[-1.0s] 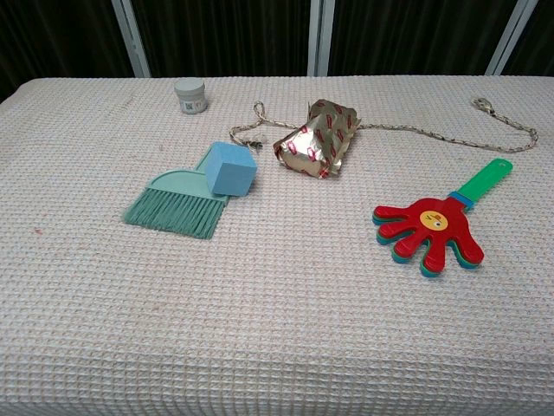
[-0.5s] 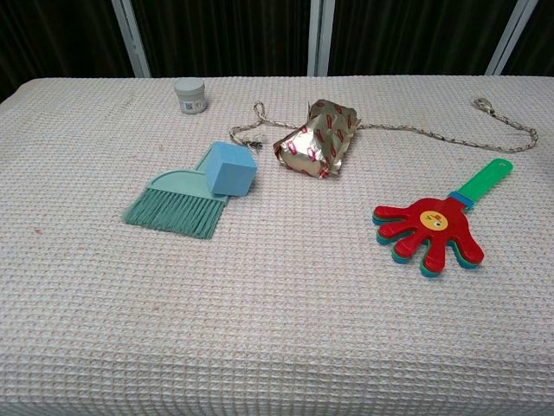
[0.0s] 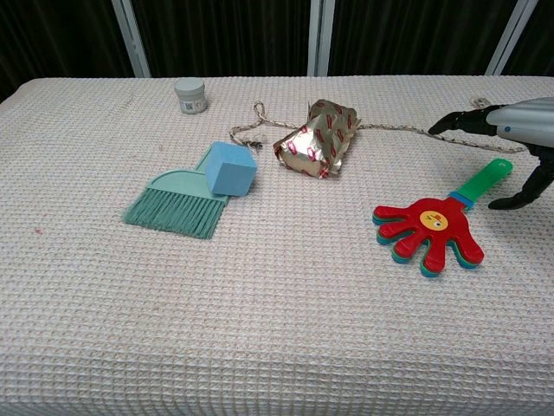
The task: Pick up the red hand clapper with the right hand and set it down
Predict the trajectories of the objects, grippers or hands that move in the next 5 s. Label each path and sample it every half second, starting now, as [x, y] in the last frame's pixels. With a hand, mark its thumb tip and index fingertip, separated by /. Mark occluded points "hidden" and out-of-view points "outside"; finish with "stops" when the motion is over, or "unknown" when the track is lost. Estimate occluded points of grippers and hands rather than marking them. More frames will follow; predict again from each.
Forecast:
red hand clapper with green handle: [440, 218] [440, 218] [436, 218] [433, 221] [415, 200] [416, 156] [423, 128] [462, 57] [445, 86] [426, 131] [472, 3]
five-fingered robot hand: [490, 205]/[430, 132] [467, 218]/[415, 172] [461, 218]/[431, 193] [457, 220]/[435, 200] [440, 199]/[429, 180] [443, 164]/[437, 143] [450, 142]/[449, 121] [480, 75]/[476, 77] [471, 99]/[467, 87] [458, 132]/[453, 109] [485, 34]/[487, 43]

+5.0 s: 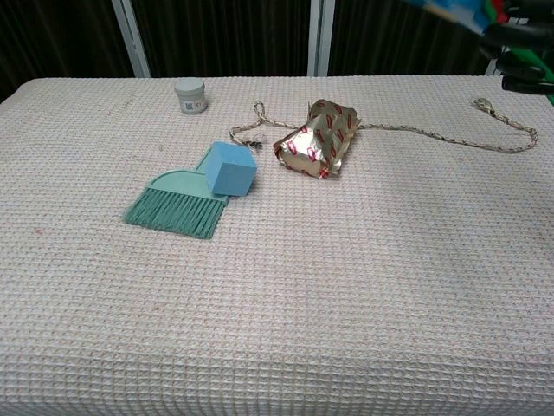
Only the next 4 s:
red hand clapper with green handle: [472, 3] [541, 10] [453, 115] [460, 61] hidden [455, 120] [435, 145] [422, 188] [420, 197]
five-fingered robot hand: [485, 34]/[487, 43] [518, 15]/[527, 22] [488, 114]/[481, 91] [497, 75]/[494, 49] outside [488, 127]/[484, 104] [464, 153]/[462, 131] [454, 197]/[462, 143] [507, 175]/[499, 72]

